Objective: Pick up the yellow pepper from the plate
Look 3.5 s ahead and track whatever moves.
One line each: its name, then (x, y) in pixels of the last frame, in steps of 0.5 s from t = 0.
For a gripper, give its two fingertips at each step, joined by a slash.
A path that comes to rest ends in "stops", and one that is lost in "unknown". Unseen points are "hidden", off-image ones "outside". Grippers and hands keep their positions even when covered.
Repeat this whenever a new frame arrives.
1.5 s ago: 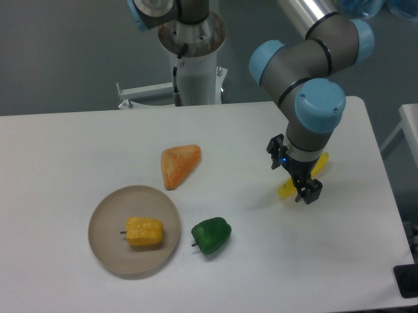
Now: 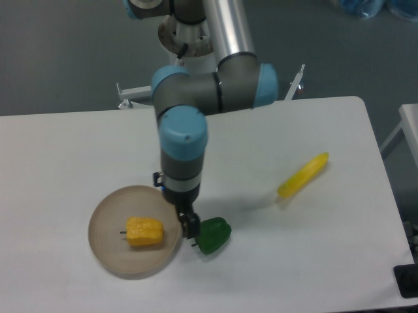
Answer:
yellow pepper: (144, 232) (144, 230) (144, 228) (144, 226) (175, 205) (207, 184) (243, 178) (278, 173)
robot gripper: (192, 236)/(173, 211) (177, 237)/(161, 214) (161, 237)/(149, 217) (146, 238)/(137, 220) (185, 215)/(171, 197) (225, 192)/(206, 174) (260, 188)/(243, 169) (296, 184)/(280, 164)

